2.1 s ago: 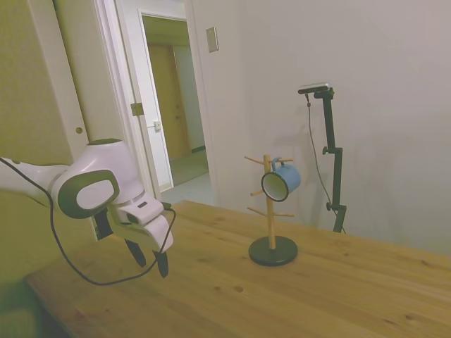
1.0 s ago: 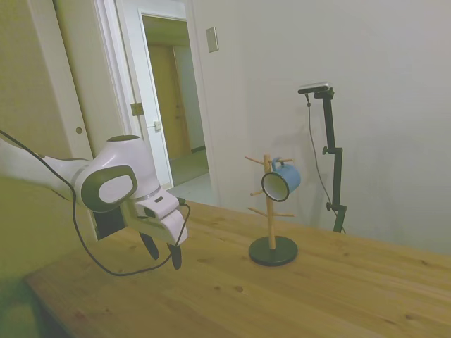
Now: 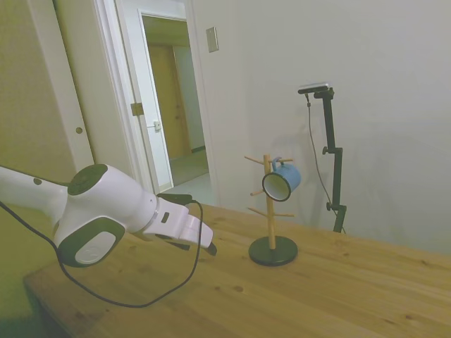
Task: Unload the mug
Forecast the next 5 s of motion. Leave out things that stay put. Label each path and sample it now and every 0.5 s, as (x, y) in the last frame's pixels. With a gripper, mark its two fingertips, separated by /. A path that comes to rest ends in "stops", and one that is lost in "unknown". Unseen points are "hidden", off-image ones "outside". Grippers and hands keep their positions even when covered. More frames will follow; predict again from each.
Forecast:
robot gripper: (189, 249)/(215, 255) (207, 233)/(235, 239) (221, 210)/(250, 215) (237, 194)/(266, 198) (254, 189)/(283, 194) (264, 188)/(293, 194) (265, 187)/(294, 193) (268, 187)/(298, 192) (276, 184)/(307, 187) (281, 179)/(310, 182) (283, 179)/(307, 181)

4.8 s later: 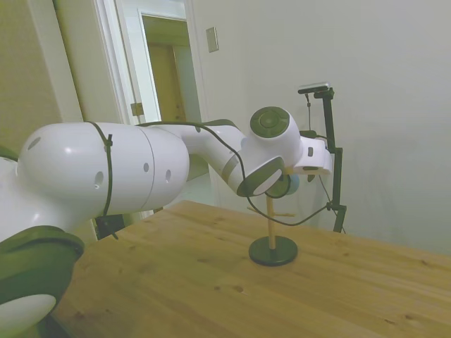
blue enamel mug: (282, 180) (283, 177) (284, 174) (299, 172) (317, 170) (313, 183) (276, 218) (244, 258) (222, 282) (217, 286) (218, 283)
wooden mug tree: (272, 214) (272, 214) (272, 213) (275, 213) (279, 213) stops
robot gripper: (281, 179)/(309, 182) (286, 179)/(304, 180) (291, 178)/(298, 179) (309, 175)/(314, 176) (329, 170)/(334, 172) (326, 182)/(331, 184) (288, 217)/(294, 219) (255, 258)/(260, 260) (233, 283)/(239, 285) (225, 279)/(234, 281) (220, 262)/(236, 264)

